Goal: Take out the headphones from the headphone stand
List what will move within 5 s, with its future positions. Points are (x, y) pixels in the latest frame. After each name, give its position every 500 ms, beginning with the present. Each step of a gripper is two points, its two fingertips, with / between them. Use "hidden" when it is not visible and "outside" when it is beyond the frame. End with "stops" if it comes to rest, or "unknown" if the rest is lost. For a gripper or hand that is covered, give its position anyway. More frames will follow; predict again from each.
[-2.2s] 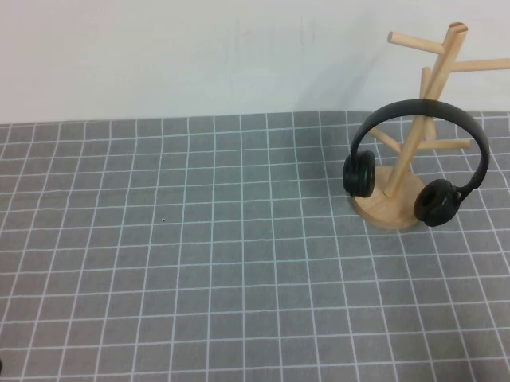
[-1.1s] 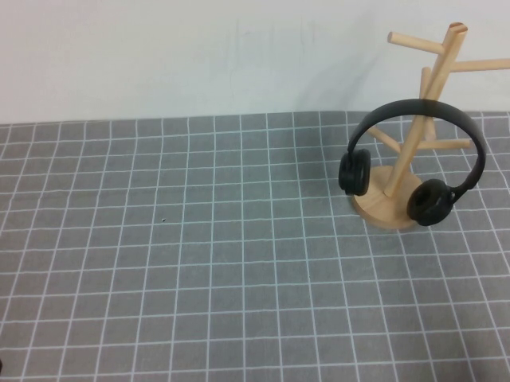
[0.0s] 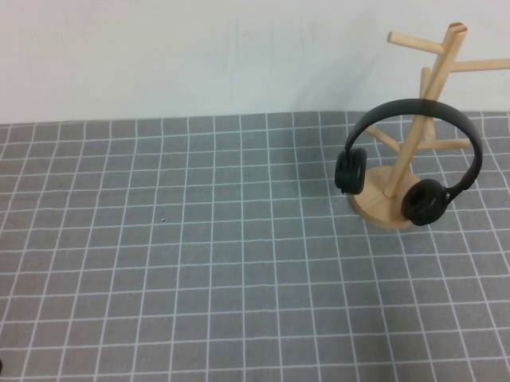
black headphones: (409, 162) (411, 162) (413, 162) (413, 162) (410, 162) (412, 163) (419, 168) (426, 174) (400, 208) (355, 268) (330, 296)
black robot gripper: outside (497, 188)/(506, 163) (467, 176)/(468, 149) (443, 173)/(437, 145) (439, 177)/(430, 151) (440, 163)/(442, 140) (449, 162)/(455, 146) (459, 161)/(468, 153) (444, 190)/(447, 179) (391, 246)/(388, 233) (355, 268)/(351, 255)

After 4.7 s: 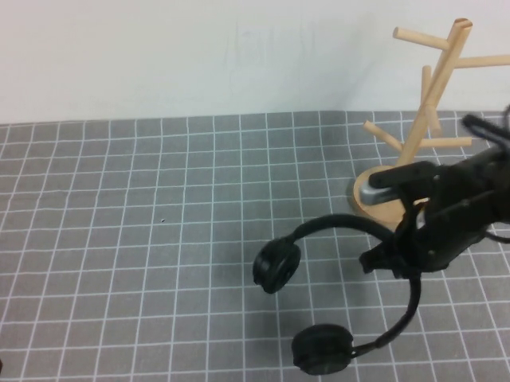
black headphones: (337, 294) (326, 298) stops
black robot gripper: (364, 271)/(360, 257) (348, 266)/(344, 253) (401, 263)/(371, 241) outside outside outside outside outside outside outside outside

